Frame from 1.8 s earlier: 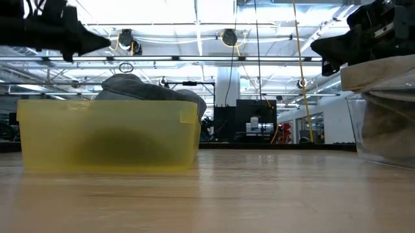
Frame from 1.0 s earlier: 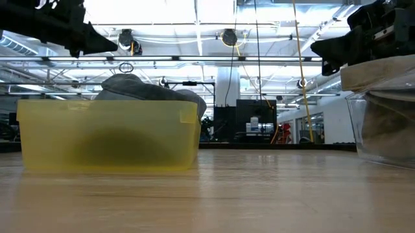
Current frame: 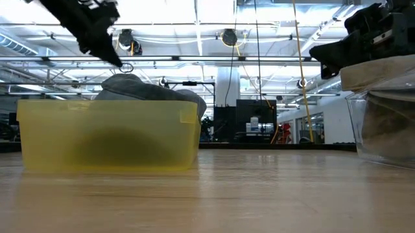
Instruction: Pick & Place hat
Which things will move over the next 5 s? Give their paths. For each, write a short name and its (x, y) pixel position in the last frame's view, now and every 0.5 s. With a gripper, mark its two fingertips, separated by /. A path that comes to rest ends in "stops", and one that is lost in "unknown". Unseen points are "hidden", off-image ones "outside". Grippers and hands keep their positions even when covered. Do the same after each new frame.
robot's left gripper: (125, 67)/(125, 67) (142, 93)/(143, 93) (128, 123)/(131, 125) (150, 141)/(154, 142) (162, 103)/(161, 105) (151, 120)/(146, 121) (147, 127)/(142, 128) (142, 130)/(137, 130) (146, 135)/(143, 136) (147, 133)/(147, 133) (177, 64)/(177, 64)
robot's right gripper: (311, 52)/(311, 52) (311, 50)/(311, 50) (311, 56)/(311, 56) (312, 57)/(311, 57) (326, 48)/(326, 49) (328, 57)/(327, 58) (328, 58)/(327, 58) (327, 56)/(327, 56) (326, 49)/(326, 49) stops

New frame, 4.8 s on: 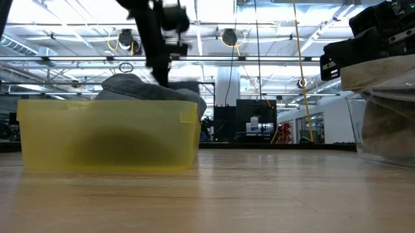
grey baseball cap: (174, 102) (160, 50) (139, 48) (136, 81) (140, 100) stops
robot's left gripper: (168, 97)/(168, 97) (165, 36)/(165, 36) (146, 22)/(146, 22) (142, 72)/(142, 72) (147, 60)/(147, 60) (145, 86)/(145, 86) (143, 82)/(144, 81) (133, 74)/(130, 68) (153, 29)/(150, 26) outside (99, 2)/(99, 2)
robot's right gripper: (326, 49)/(326, 49) (326, 50)/(326, 50) (320, 41)/(320, 41) (321, 24)/(321, 25) (322, 22)/(321, 22) (322, 19)/(322, 20) (322, 21)/(322, 21) (321, 26)/(321, 27) (330, 30)/(330, 30) (330, 40)/(330, 40) (323, 44)/(322, 44)

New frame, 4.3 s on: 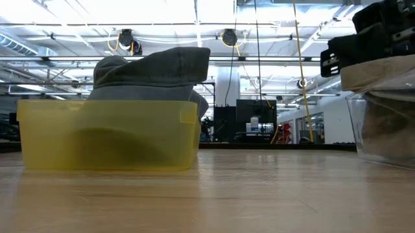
robot's left gripper: outside outside (95, 10)/(94, 10) (102, 33)/(102, 33) (96, 58)/(96, 58) (99, 56)/(99, 56) (103, 62)/(103, 62) stops
robot's right gripper: (331, 42)/(330, 42) (330, 35)/(330, 36) (322, 44)/(322, 44) (331, 30)/(331, 30) (333, 45)/(333, 45) (328, 49)/(328, 49) stops

